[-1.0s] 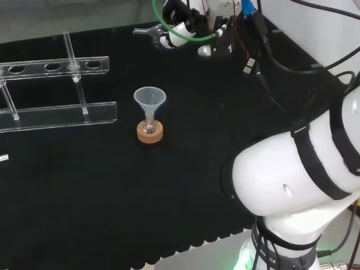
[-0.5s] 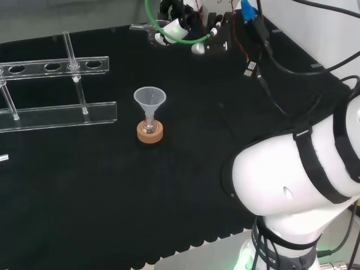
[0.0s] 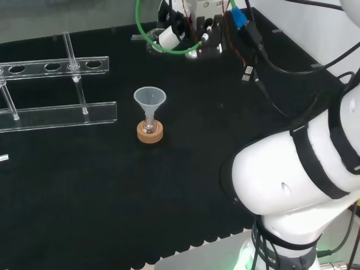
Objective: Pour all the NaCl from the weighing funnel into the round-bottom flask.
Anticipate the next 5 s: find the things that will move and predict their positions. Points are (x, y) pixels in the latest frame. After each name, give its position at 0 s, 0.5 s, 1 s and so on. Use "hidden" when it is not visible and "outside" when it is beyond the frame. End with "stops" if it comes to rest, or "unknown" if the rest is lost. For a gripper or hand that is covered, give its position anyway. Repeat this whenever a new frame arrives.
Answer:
clear glass weighing funnel: (155, 40) (159, 51) (164, 61) (170, 73) (172, 76) (171, 78) (169, 80) (166, 82) (163, 83) (162, 84) (160, 83)
robot's hand: (155, 51) (160, 62) (166, 74) (170, 85) (174, 86) (177, 86) (175, 88) (176, 89) (174, 89) stops

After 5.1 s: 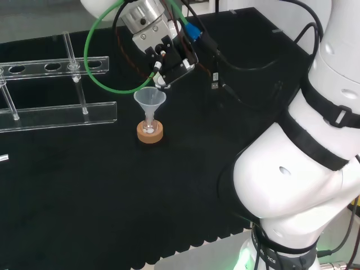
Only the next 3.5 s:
clear glass weighing funnel: (159, 82) (158, 82) (157, 84) (155, 86) (156, 83) (165, 71) (192, 50) (224, 39)
robot's hand: (172, 88) (172, 86) (171, 87) (169, 89) (170, 86) (171, 80) (192, 62) (222, 51)

